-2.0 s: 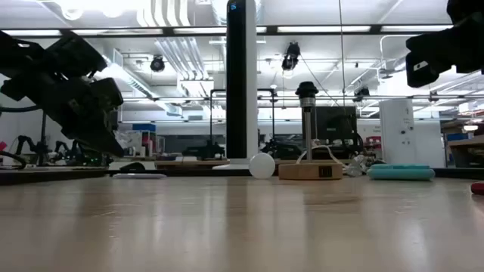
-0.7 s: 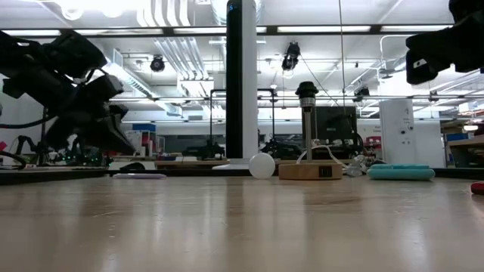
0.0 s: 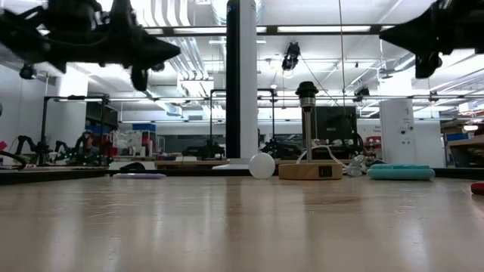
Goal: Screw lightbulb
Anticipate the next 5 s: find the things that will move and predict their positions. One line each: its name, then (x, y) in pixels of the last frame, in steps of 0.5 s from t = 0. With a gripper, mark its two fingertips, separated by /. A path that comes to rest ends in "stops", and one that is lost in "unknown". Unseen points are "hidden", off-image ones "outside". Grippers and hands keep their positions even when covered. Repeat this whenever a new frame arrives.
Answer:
white lightbulb: (262, 166) (262, 166) (262, 166) (262, 166) (262, 166) (265, 166) (261, 165) (268, 165) (276, 165) stops
robot's left gripper: (184, 54)/(184, 54) (218, 61)/(218, 61) (233, 107)/(233, 107) (255, 133)/(256, 133) (259, 152)/(264, 152) (251, 163)/(259, 162) (236, 161)/(243, 162) (259, 155)/(255, 160) (257, 163)/(252, 168) (277, 128)/(280, 131) (276, 144)/(279, 145)
robot's right gripper: (382, 29)/(382, 29) (381, 0)/(381, 0) (377, 3)/(377, 3) (377, 24)/(377, 24) (377, 36)/(377, 36) (374, 35)/(377, 41) (373, 32)/(377, 43) (372, 26)/(374, 40) (372, 26)/(374, 41) (371, 29)/(374, 43) (366, 71)/(371, 82)

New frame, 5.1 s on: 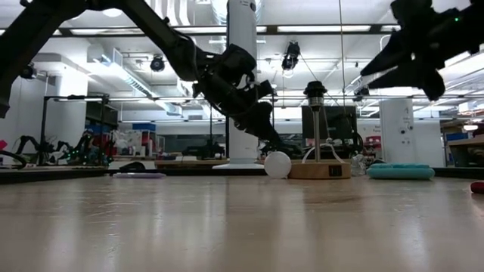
white lightbulb: (278, 165) (278, 165) (268, 166) (257, 167) (252, 167) (252, 167) (237, 167) (221, 167) hidden hidden hidden
robot's left gripper: (276, 143)/(280, 144) (275, 143)/(279, 142) (287, 130)/(287, 130) (265, 163)/(265, 163) (263, 152)/(263, 152) (261, 157)/(261, 158) (248, 169)/(250, 170) (229, 176)/(231, 175) (223, 187)/(224, 187) (254, 101)/(256, 98) outside
robot's right gripper: (364, 77)/(371, 87) (361, 85)/(368, 94) (361, 83)/(368, 92) (362, 85)/(368, 93) (363, 87)/(369, 94) (363, 86)/(369, 94) (363, 86)/(369, 95) (364, 87)/(370, 96) (364, 87)/(370, 96) (363, 85)/(368, 93) outside

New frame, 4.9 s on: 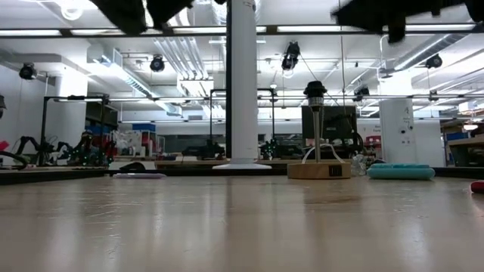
white lightbulb: hidden hidden hidden (266, 3) (266, 3) (264, 5) (257, 13) (311, 63) hidden hidden hidden
robot's left gripper: outside outside outside outside outside outside outside outside (272, 48)/(272, 48) (268, 76)/(268, 76) (269, 76)/(269, 76)
robot's right gripper: outside/(337, 6) outside outside outside outside outside outside (294, 30)/(295, 30) (365, 52)/(366, 53) (453, 84)/(453, 84) outside

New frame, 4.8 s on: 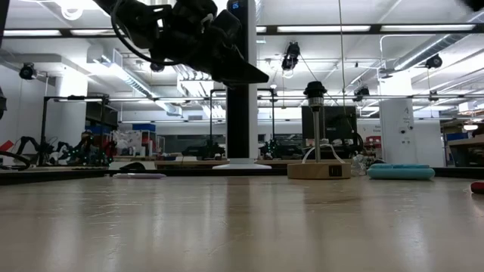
white lightbulb: hidden hidden hidden (458, 164) (440, 164) (440, 164) (430, 165) (413, 165) (395, 143) (376, 88) (314, 34)
robot's left gripper: (268, 81)/(268, 81) (272, 69)/(272, 69) (280, 48)/(280, 48) (286, 56)/(286, 56) (335, 123)/(335, 122) (377, 149)/(380, 149) (386, 149)/(386, 154) (384, 176)/(390, 182) (383, 184)/(387, 188) (362, 107)/(367, 108) (302, 36)/(305, 30)
robot's right gripper: outside outside outside outside (451, 118)/(451, 118) (476, 149)/(476, 149) (454, 152)/(454, 152) (440, 154)/(440, 154) (443, 161)/(443, 161) (414, 106)/(414, 106) (383, 82)/(383, 82)

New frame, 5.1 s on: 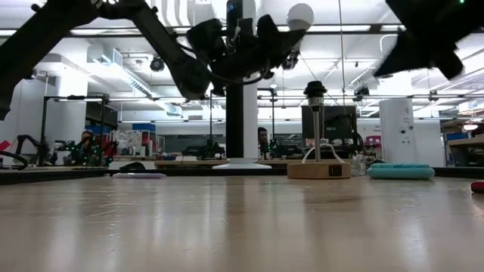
white lightbulb: (299, 23) hidden hidden hidden hidden (314, 0) (311, 27) (310, 45) (310, 60) (311, 68) (315, 66)
robot's left gripper: (301, 36)/(304, 30) outside outside outside outside (316, 7)/outside (269, 41)/(269, 40) (269, 41)/(269, 41) (278, 47)/(278, 47) (285, 52)/(285, 52) (286, 64)/(286, 64)
robot's right gripper: (371, 65)/(371, 65) outside outside outside outside (308, 0)/(312, 6) (302, 39)/(304, 45) (307, 59)/(310, 63) (302, 76)/(304, 79) stops

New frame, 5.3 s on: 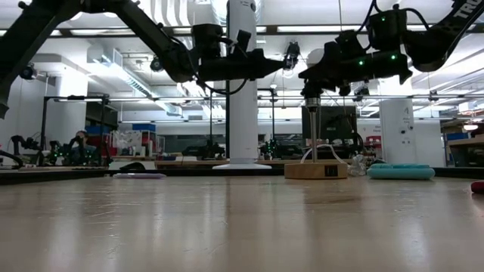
robot's left gripper: (286, 65)/(286, 65) (287, 63)/(287, 63) (287, 64)/(287, 64) (290, 61)/(290, 61) (298, 61)/(298, 61) (300, 57)/(300, 57) (302, 53)/(302, 53) (304, 60)/(304, 60) (303, 58)/(303, 58) (302, 60)/(302, 60) (301, 63)/(301, 63)
robot's right gripper: (303, 74)/(308, 80) (307, 71)/(313, 78) (315, 72)/(322, 78) (345, 72)/(352, 78) (335, 69)/(335, 69) (331, 64)/(331, 64) (325, 64)/(326, 64) stops

